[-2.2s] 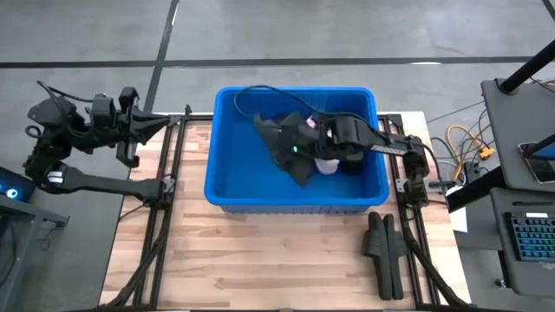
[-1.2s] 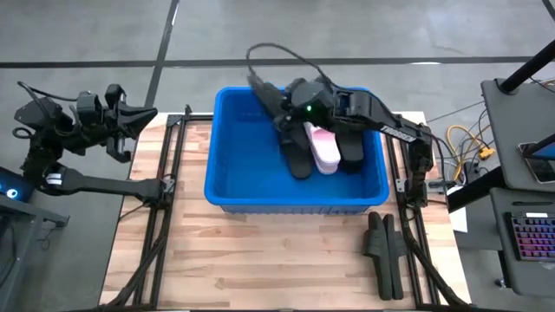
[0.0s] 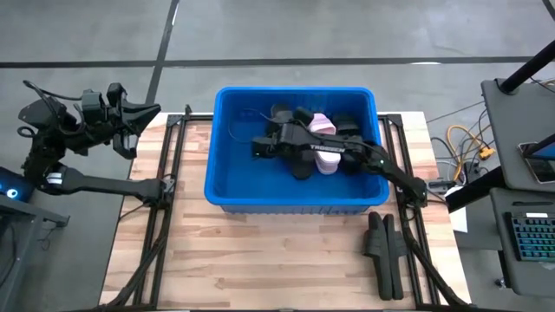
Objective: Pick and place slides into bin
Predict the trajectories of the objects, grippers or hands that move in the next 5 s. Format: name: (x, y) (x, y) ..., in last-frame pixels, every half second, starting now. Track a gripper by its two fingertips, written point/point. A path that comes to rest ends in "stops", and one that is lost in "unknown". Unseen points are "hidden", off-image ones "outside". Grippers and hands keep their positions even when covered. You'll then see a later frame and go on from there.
robot's right gripper: (295, 121)/(296, 120) (297, 122)/(297, 122) (295, 130)/(296, 130) (296, 132)/(296, 132) (295, 141)/(300, 133) (294, 145)/(301, 135) (295, 147)/(302, 136) (295, 147)/(302, 136) (294, 145)/(302, 135) (291, 145)/(300, 133) (314, 233)/(313, 216)

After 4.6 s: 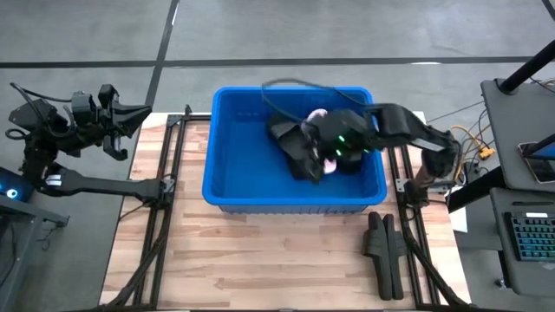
robot's right gripper: (294, 159)/(301, 147) (320, 247)/(318, 229) (331, 272)/(330, 253) (294, 281)/(293, 263) (327, 267)/(323, 250) (340, 258)/(337, 243) (350, 265)/(353, 250) (350, 265)/(356, 251) (351, 269)/(356, 255) (351, 261)/(347, 247) (354, 260)/(349, 247)

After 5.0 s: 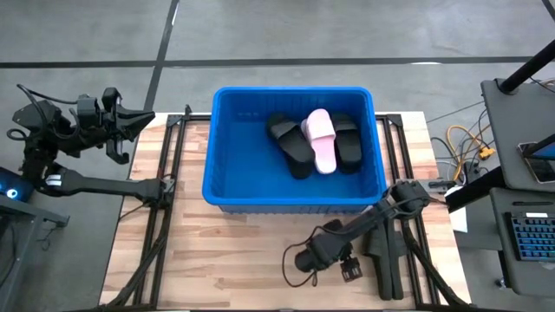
black slide sandal: (377, 254) (377, 254) (377, 254) (377, 254) (377, 253) (378, 251) (361, 263) (344, 275) (327, 287) (292, 270) (250, 214)
robot's right gripper: (354, 260)/(349, 247) (352, 254)/(345, 240) (361, 261)/(353, 247) (371, 257)/(362, 244) (372, 251)/(364, 239) (367, 245)/(366, 243) (363, 243)/(363, 243) (349, 254)/(349, 254) (323, 267)/(323, 266) (289, 253)/(289, 253) (247, 189)/(247, 189)

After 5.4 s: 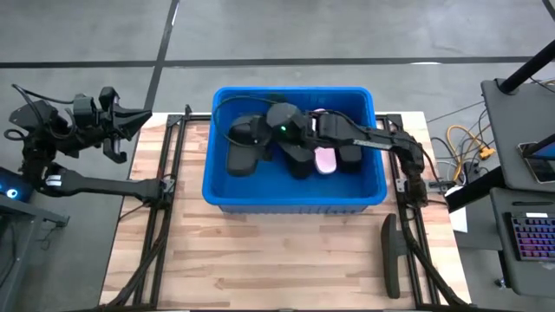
black slide sandal: (245, 146) (249, 140) (250, 140) (247, 141) (245, 141) (248, 145) (251, 147) (255, 151) stops
robot's right gripper: (251, 123)/(251, 123) (249, 120)/(249, 120) (251, 120)/(251, 119) (250, 121)/(250, 121) (247, 119)/(247, 119) (248, 123)/(248, 121) (250, 130)/(252, 120) (247, 136)/(249, 125) (241, 118)/(247, 108) (282, 158)/(288, 152) (331, 246)/(343, 243)

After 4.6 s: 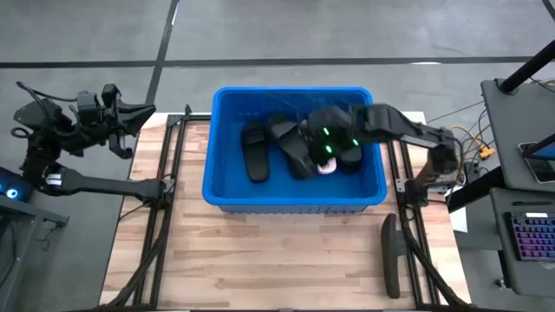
black slide sandal: (393, 255) (393, 255) (393, 255) (393, 255) (393, 255) (366, 243) (332, 228) (300, 209) (279, 194) (272, 180) (272, 168)
robot's left gripper: (176, 110)/(176, 110) (169, 109)/(169, 109) (166, 108)/(166, 109) (170, 109)/(170, 109) (182, 111)/(182, 112) (191, 113)/(191, 114) (188, 104)/(188, 104) (203, 124)/(203, 125) (203, 143)/(202, 145) (232, 157)/(227, 171) (246, 152)/(243, 168)
robot's right gripper: (289, 172)/(296, 167) (342, 261)/(356, 259) (374, 279)/(389, 277) (386, 268)/(400, 266) (384, 272)/(397, 269) (387, 271)/(391, 270) (342, 277)/(344, 274) (301, 222)/(300, 216) (285, 185)/(283, 181) (284, 168)/(283, 164) (291, 159)/(290, 155)

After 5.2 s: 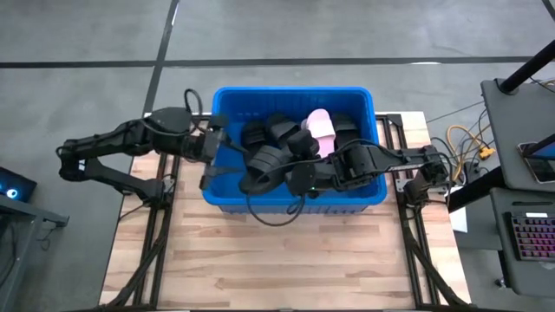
black slide sandal: (272, 166) (271, 163) (270, 159) (252, 133) (243, 117) (248, 131) (252, 141) (252, 147) stops
robot's left gripper: (249, 153)/(245, 169) (263, 147)/(261, 162) (264, 152)/(264, 153) (238, 124)/(238, 124) (228, 113)/(228, 113) (247, 124)/(247, 124) (242, 134)/(242, 134) (247, 140)/(247, 140) (246, 140)/(246, 140) (248, 140)/(248, 141) (249, 139)/(252, 151)
robot's right gripper: (291, 159)/(290, 155) (291, 159)/(290, 155) (290, 159)/(289, 155) (292, 162)/(295, 146) (316, 131)/(328, 120) (355, 103)/(367, 94) (376, 93)/(389, 84) stops

